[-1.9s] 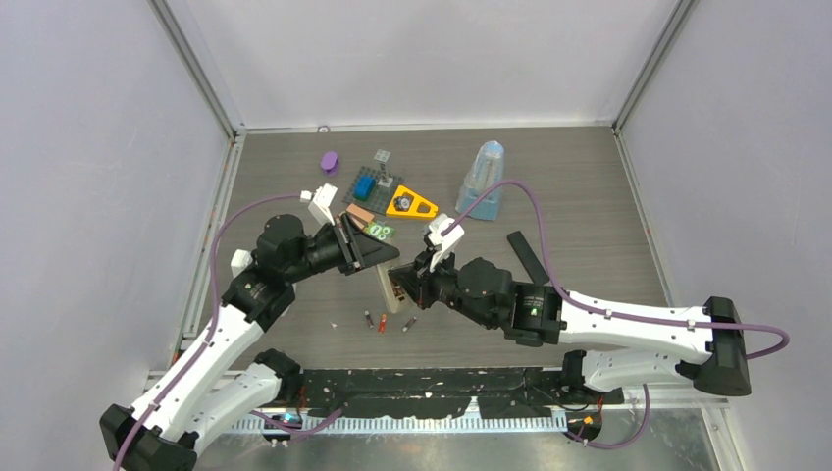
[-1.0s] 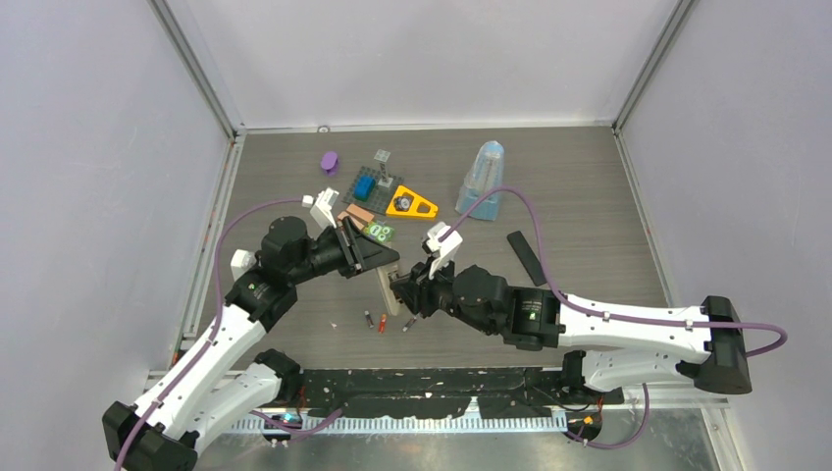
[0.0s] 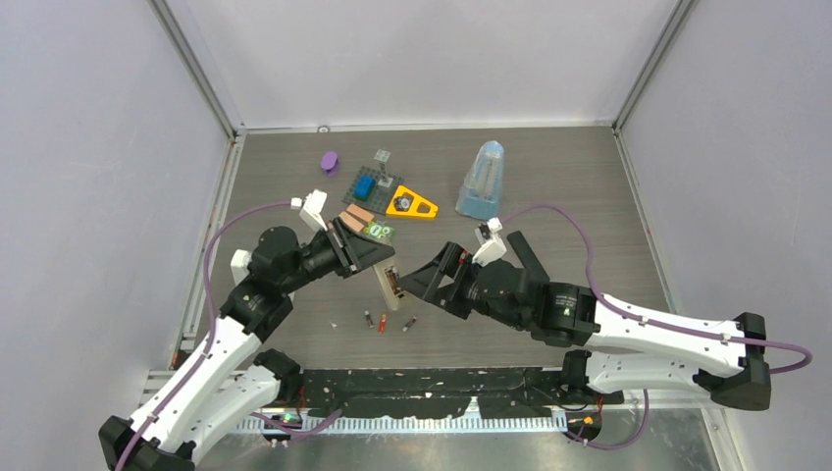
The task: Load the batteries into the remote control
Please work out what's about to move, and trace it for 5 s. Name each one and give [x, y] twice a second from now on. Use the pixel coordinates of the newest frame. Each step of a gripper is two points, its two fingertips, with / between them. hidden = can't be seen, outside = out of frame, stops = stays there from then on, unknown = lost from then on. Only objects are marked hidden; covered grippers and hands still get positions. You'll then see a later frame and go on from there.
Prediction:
beige remote control: [389, 280] [391, 279] [394, 278] [395, 278] [395, 278] [395, 277] [397, 279] [399, 280] [397, 283] [380, 281] [359, 276]
left gripper: [395, 250]/[387, 259] [395, 248]/[387, 257] [395, 247]/[387, 256] [396, 247]/[388, 256] [396, 247]/[388, 256] [395, 246]/[386, 255] [397, 248]/[382, 263] [399, 248]/[382, 265] [399, 251]/[387, 263] [387, 252]/[378, 261] [366, 248]/[356, 259]
right gripper: [399, 281]/[421, 301] [396, 272]/[418, 302] [394, 264]/[415, 304] [393, 259]/[413, 304] [391, 260]/[413, 304] [391, 263]/[413, 302] [393, 266]/[416, 301] [396, 268]/[421, 301] [401, 264]/[417, 292] [402, 275]/[414, 294] [387, 297]/[400, 307]

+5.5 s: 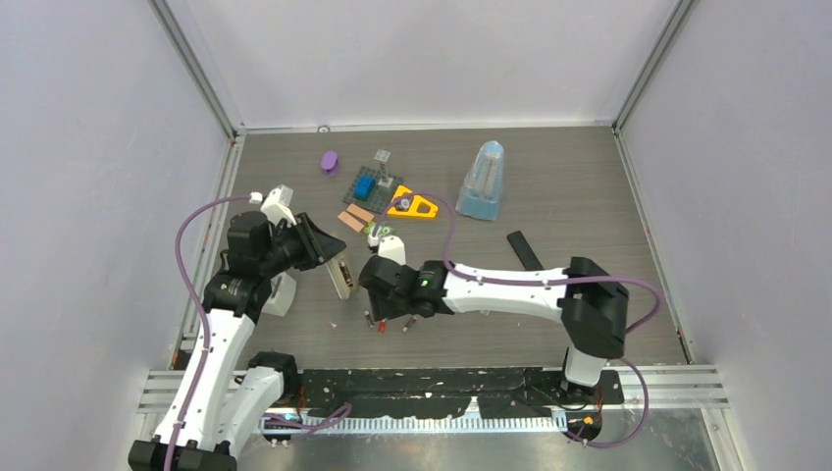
beige remote control: [338, 271] [332, 273] [330, 276] [330, 278] [332, 281] [353, 278] [368, 273] [370, 273] stops
left gripper: [346, 245]/[334, 258] [339, 247]/[327, 260] [338, 251]/[325, 263] [338, 253]/[325, 265] [341, 256]/[328, 268] [359, 251]/[347, 262] [371, 245]/[358, 256] [373, 243]/[360, 256] [371, 243]/[360, 260] stops
right gripper: [373, 317]/[387, 319] [373, 324]/[388, 324] [373, 326]/[389, 325] [375, 325]/[388, 325] [377, 324]/[386, 324] [397, 290]/[404, 296] [380, 276]/[386, 284] [373, 277]/[381, 283] stops

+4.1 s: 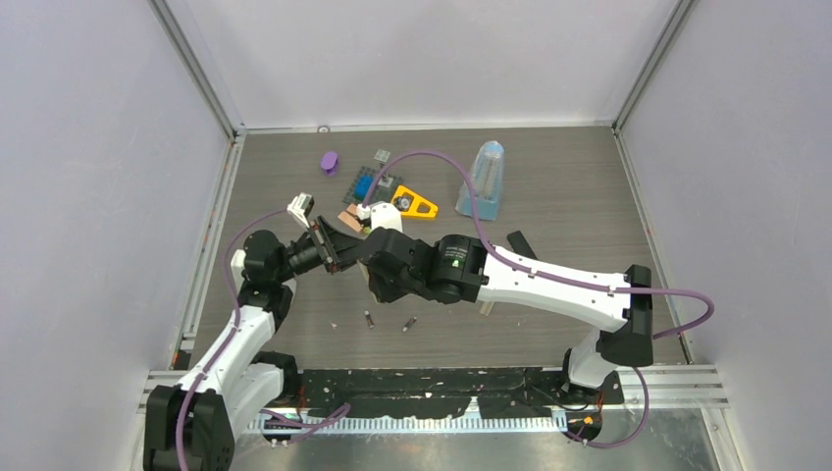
right gripper: [372, 278]/[380, 284] [372, 278]/[380, 284] [373, 278]/[381, 284] [374, 278]/[382, 284] [382, 277]/[390, 290] stops

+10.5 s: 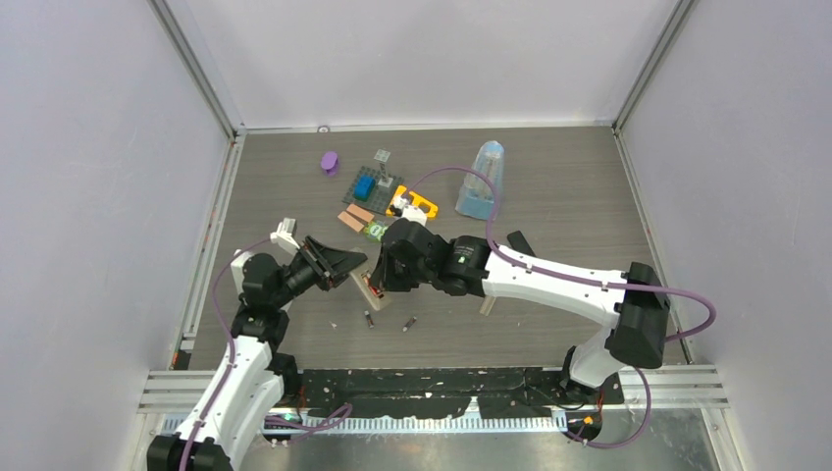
beige remote control: [369, 282] [368, 280] [370, 282] [380, 273] [405, 266] [420, 268] [413, 286] [409, 292] [408, 296] stops
red battery: [372, 288] [369, 288] [369, 291] [382, 280] [411, 270] [427, 271] [420, 290] [415, 295] stops
left gripper: [368, 256]/[351, 275] [369, 255]/[357, 265] [372, 259]/[361, 268] [381, 249]/[368, 261] [405, 243]/[391, 257] [418, 247]/[404, 263] [411, 264]/[395, 283] [405, 265]/[387, 294] [405, 267]/[385, 300] [408, 270]/[385, 305] [403, 280]/[378, 314]
right gripper: [370, 282]/[380, 289] [385, 281]/[399, 295] [417, 282]/[442, 298] [458, 285]/[481, 293] [472, 296]/[496, 303] [475, 300]/[501, 309] [472, 298]/[500, 309] [475, 298]/[496, 308] [475, 298]/[494, 307] stops

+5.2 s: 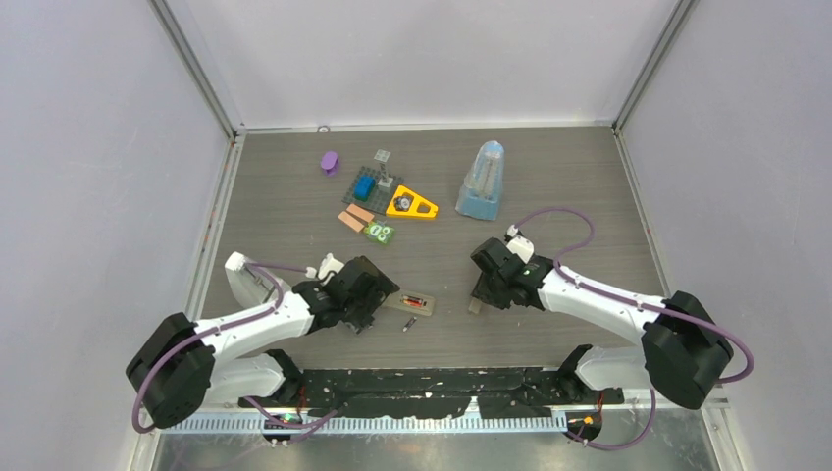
beige battery cover: [477, 303] [462, 296] [449, 288] [449, 286] [450, 295] [450, 310] [444, 324] [444, 324] [443, 318] [431, 305] [417, 297]
left gripper: [399, 286]/[373, 319] [421, 286]/[398, 306] [445, 286]/[432, 295] [450, 287]/[442, 292] [448, 299]/[444, 302] [445, 314]/[441, 319] [439, 326]/[436, 332] [439, 326]/[436, 332] [435, 314]/[431, 320] [408, 286]/[401, 293] [395, 285]/[389, 294]
right gripper: [473, 295]/[486, 303] [459, 286]/[470, 296] [446, 278]/[456, 290] [446, 275]/[454, 288] [446, 278]/[460, 290] [446, 294]/[463, 303] [449, 319]/[457, 325] [450, 323]/[454, 329] [449, 319]/[451, 324] [435, 305]/[439, 311] [420, 297]/[426, 302]

